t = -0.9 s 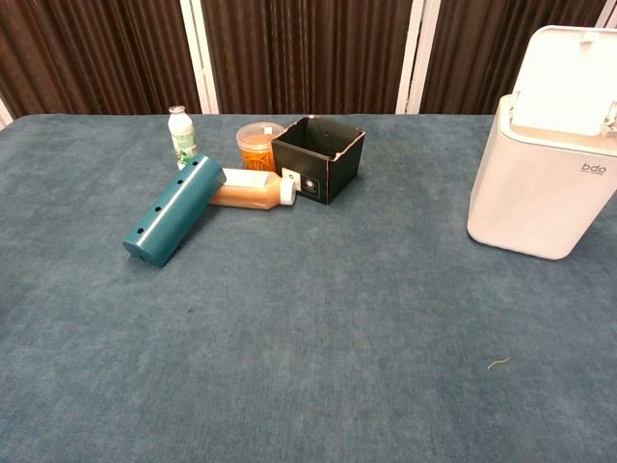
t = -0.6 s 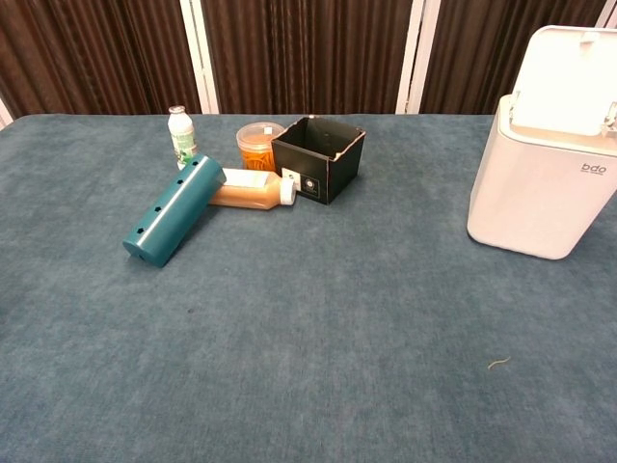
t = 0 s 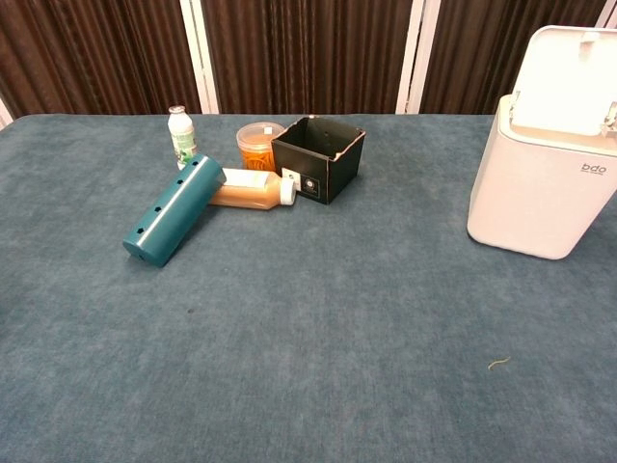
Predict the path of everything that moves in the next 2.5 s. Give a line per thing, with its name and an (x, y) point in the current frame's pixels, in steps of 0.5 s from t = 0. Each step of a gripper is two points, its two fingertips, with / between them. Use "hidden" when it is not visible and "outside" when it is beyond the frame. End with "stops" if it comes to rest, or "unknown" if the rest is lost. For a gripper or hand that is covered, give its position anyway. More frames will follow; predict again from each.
white trash bin lid: (569, 81) (569, 81) (569, 81) (570, 96) (571, 124) (568, 124)
right gripper: outside outside (587, 39)/(593, 41) (584, 74)/(589, 76) (582, 141)/(586, 143) outside

